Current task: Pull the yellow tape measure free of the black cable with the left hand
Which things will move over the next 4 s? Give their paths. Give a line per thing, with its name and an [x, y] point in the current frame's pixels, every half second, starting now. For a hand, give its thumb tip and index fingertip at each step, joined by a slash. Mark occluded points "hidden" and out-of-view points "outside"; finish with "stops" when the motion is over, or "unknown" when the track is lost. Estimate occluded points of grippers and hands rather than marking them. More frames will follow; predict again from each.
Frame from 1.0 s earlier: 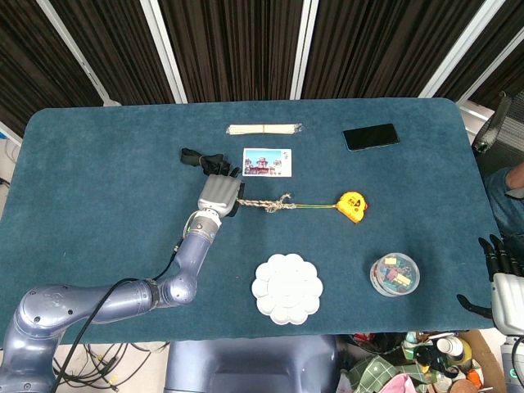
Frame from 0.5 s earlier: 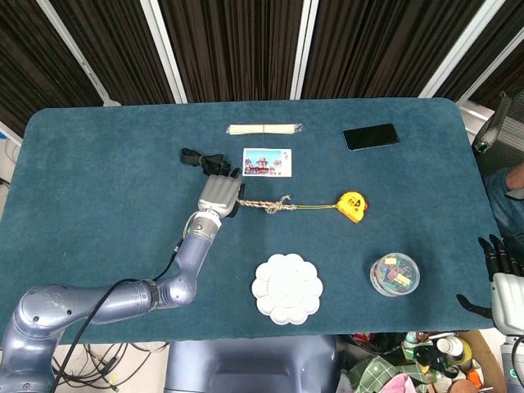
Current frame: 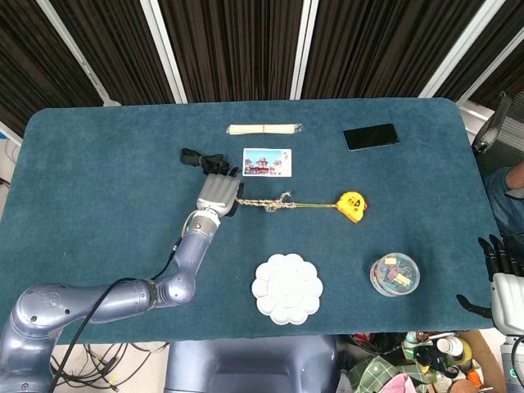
yellow tape measure with cord: [351, 206] [350, 206] [308, 197] [245, 191] [192, 196] [153, 205] [145, 206] stops
left robot hand: [234, 200]/[237, 196] [232, 202]/[235, 198] [190, 195]/[192, 191] [123, 206]/[126, 201] [63, 234]/[67, 229] [16, 244]/[19, 240] [53, 226]/[54, 220] [88, 244]/[100, 191] [86, 259]/[92, 201]

